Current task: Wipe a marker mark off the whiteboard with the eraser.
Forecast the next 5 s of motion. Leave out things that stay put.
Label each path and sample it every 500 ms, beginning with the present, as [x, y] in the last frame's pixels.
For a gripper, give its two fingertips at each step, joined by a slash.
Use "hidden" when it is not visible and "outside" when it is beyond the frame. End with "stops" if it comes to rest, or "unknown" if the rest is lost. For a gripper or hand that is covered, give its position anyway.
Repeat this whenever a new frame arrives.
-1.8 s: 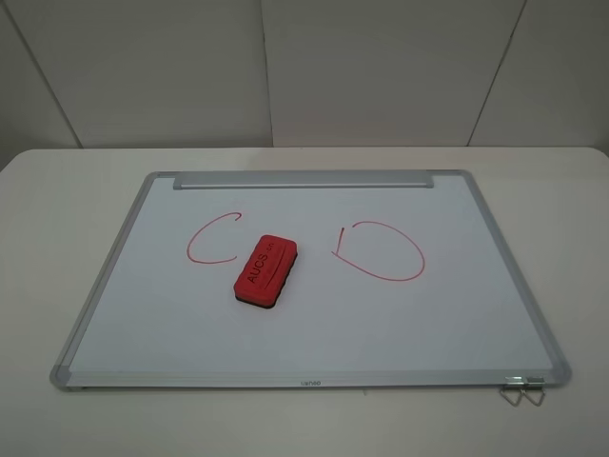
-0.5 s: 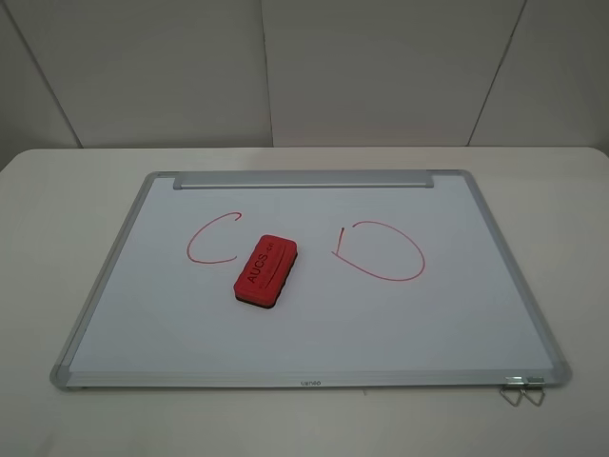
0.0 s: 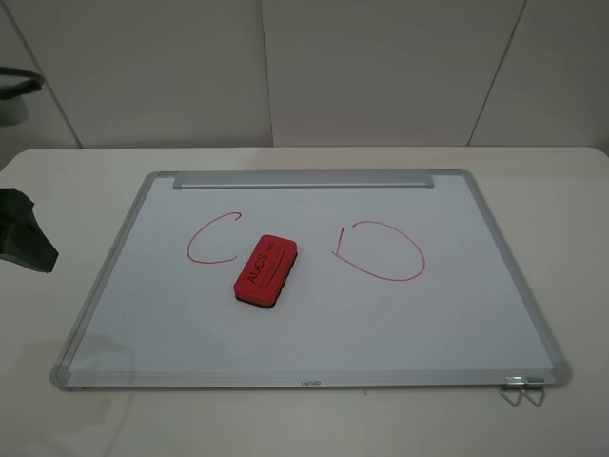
red whiteboard eraser: [266, 271] [266, 271] [266, 271] [266, 271] [266, 271] [266, 271] [266, 271] [266, 271] [266, 271] [264, 271] [232, 253]
black robot gripper: [0, 252]/[50, 270] [4, 231]/[62, 250] [111, 223]/[169, 243] [200, 223]/[257, 244] [234, 235]/[291, 253] [240, 241]/[300, 255] [235, 249]/[294, 262] [242, 254]/[299, 269] [241, 265]/[295, 280] [243, 266]/[289, 278] [212, 247]/[254, 259]

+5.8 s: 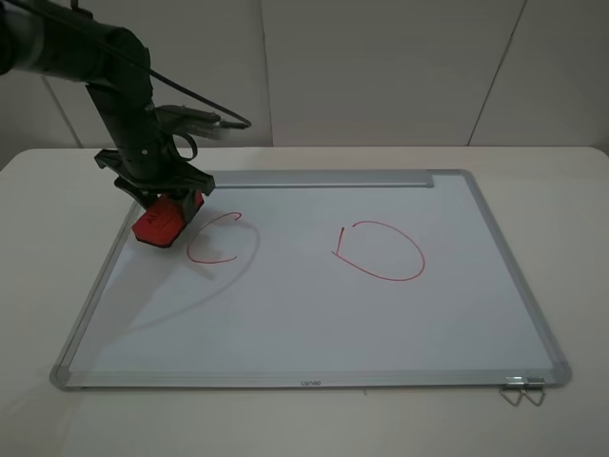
red whiteboard eraser: [168, 217] [189, 227] [203, 234] [212, 242] [213, 249] [177, 251] [230, 223] [248, 219] [213, 221] [217, 225] [251, 233]
black robot gripper: [148, 208]/[188, 220] [168, 220]/[208, 233] [183, 227]/[222, 241] [191, 235]/[231, 250] [192, 243]/[232, 257] [157, 247]/[198, 259] [211, 217]/[249, 231] [228, 212]/[266, 228] [194, 215]/[233, 230] [199, 220]/[238, 235] [231, 226]/[270, 242]

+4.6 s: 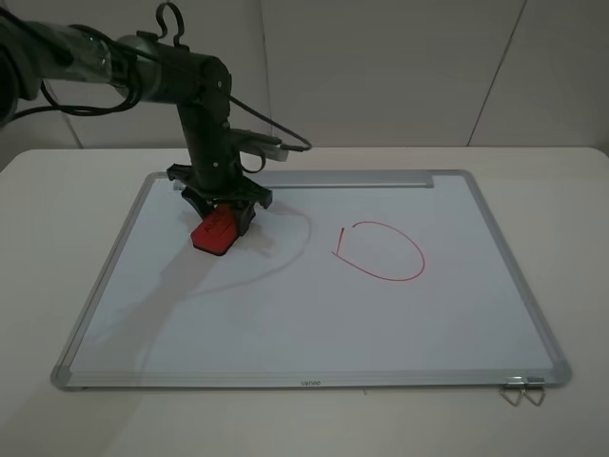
red whiteboard eraser: [222, 226] [255, 234] [221, 214] [170, 257] [145, 298] [152, 294] [145, 296] stops
black robot gripper: [204, 220]/[242, 235] [235, 227]/[274, 242] [200, 208]/[245, 223] [145, 255]/[197, 262] [119, 296]/[174, 302] [126, 293]/[179, 296] [120, 295]/[173, 300] [117, 296]/[172, 302] [107, 272]/[168, 277] [58, 210]/[101, 214] [0, 171]/[1, 176]

